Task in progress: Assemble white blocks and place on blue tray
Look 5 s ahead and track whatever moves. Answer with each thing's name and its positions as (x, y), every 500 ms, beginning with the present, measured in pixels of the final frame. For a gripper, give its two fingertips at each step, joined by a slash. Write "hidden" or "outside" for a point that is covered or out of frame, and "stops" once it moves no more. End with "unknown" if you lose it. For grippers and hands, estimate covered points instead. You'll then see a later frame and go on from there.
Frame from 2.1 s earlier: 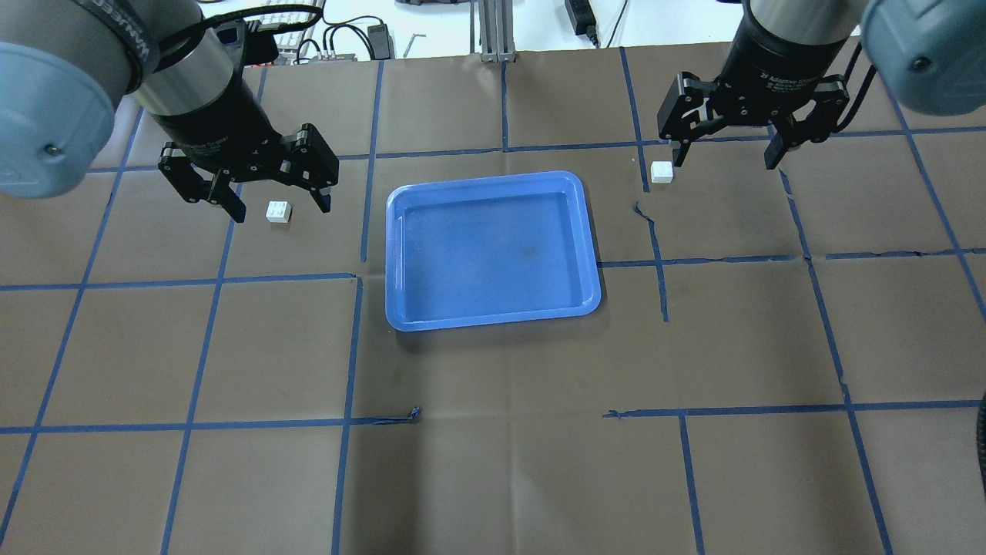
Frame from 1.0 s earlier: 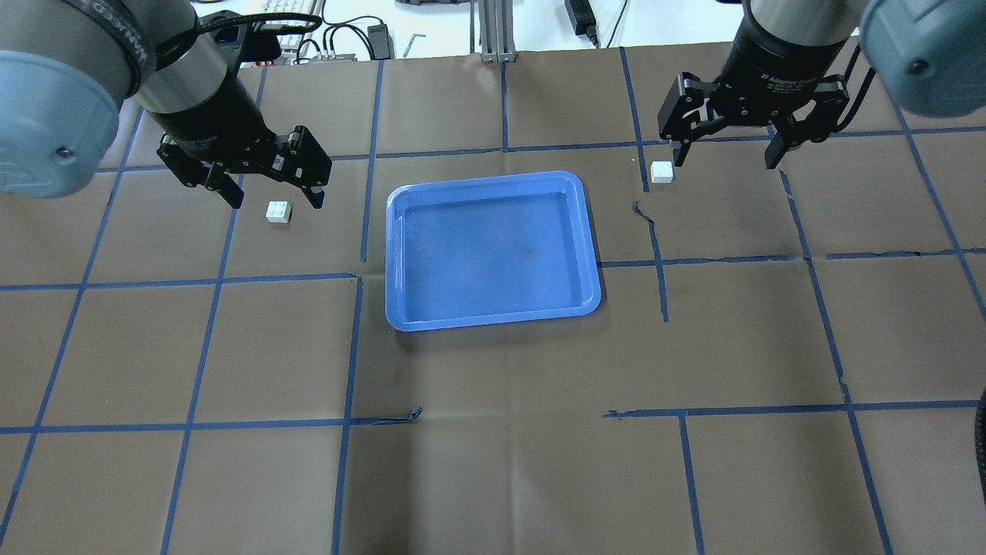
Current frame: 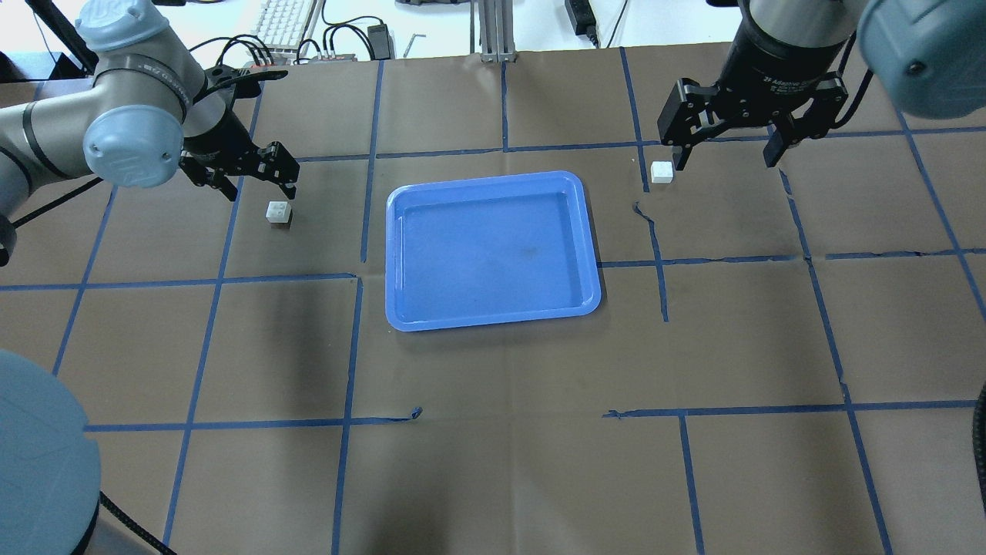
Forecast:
white block: (279, 213) (279, 213) (279, 213) (279, 213) (283, 209) (300, 196) hidden hidden hidden hidden hidden
robot's left gripper: (238, 195)/(292, 193) (250, 198)/(299, 200) (250, 204)/(298, 209) (264, 210)/(291, 212) (271, 209)/(288, 213) (308, 189)/(322, 201) (383, 195)/(390, 212) (465, 225)/(468, 244) (480, 251)/(483, 269) (482, 252)/(485, 271) (481, 251)/(486, 279)
robot's right gripper: (680, 164)/(763, 161) (687, 175)/(760, 151) (706, 191)/(745, 139) (734, 177)/(728, 115) (751, 129)/(740, 75) (723, 97)/(712, 50) (705, 120)/(694, 78) (686, 159)/(675, 118) (681, 184)/(670, 143) (678, 198)/(667, 158) (675, 197)/(666, 164)

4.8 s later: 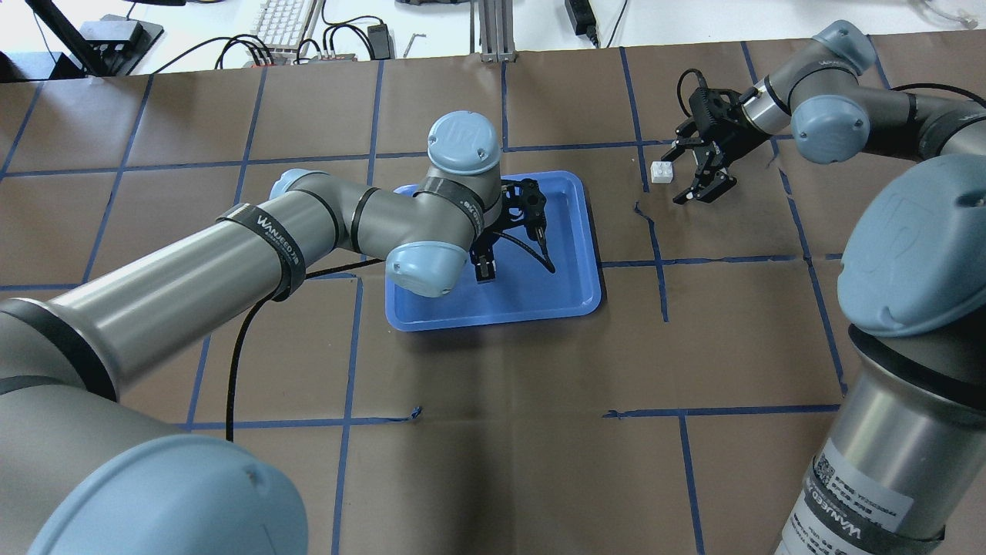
white block: (661, 173) (662, 179) (662, 177) (671, 151) (655, 155) (605, 182) (555, 202) (529, 233) (515, 253) (510, 255) (507, 257)
robot's left gripper: (481, 253)/(485, 274) (476, 236)/(485, 280) (447, 220)/(460, 267) (393, 209)/(418, 264) (342, 202)/(392, 247) (281, 204)/(355, 224) (254, 203)/(337, 203) (236, 198)/(322, 198) (236, 195)/(321, 195) (225, 184)/(310, 183) (225, 186)/(310, 185)
robot's right gripper: (677, 200)/(666, 161) (671, 190)/(666, 169) (671, 184)/(667, 169) (680, 159)/(676, 143) (670, 157)/(665, 139) (613, 192)/(608, 173) (558, 212)/(555, 193) (532, 249)/(531, 230) (519, 266)/(517, 248) stops

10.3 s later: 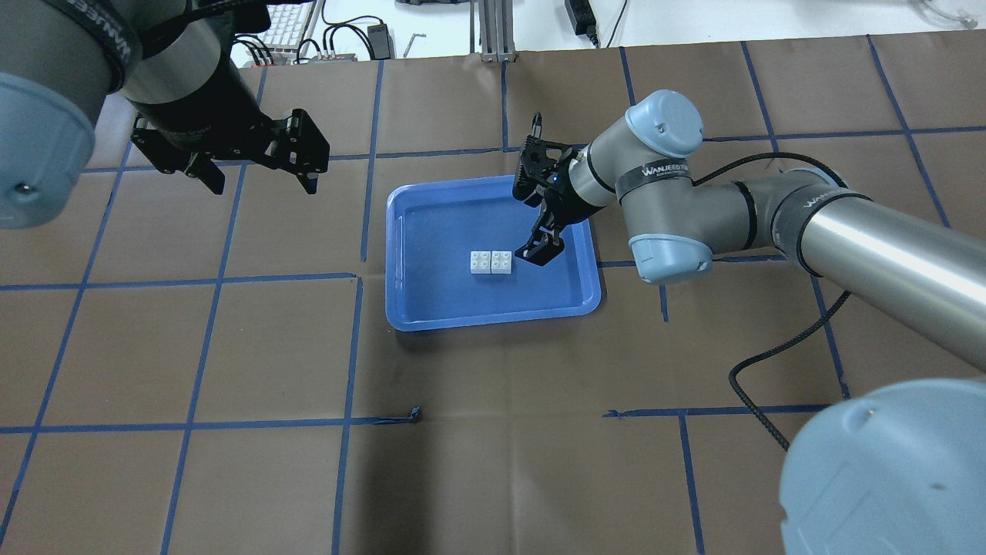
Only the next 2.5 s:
robot's right gripper: (523, 254)/(533, 206) (570, 234)/(596, 191) (640, 213)/(691, 186) (662, 192)/(730, 183) (679, 179)/(758, 174) (682, 177)/(763, 173)

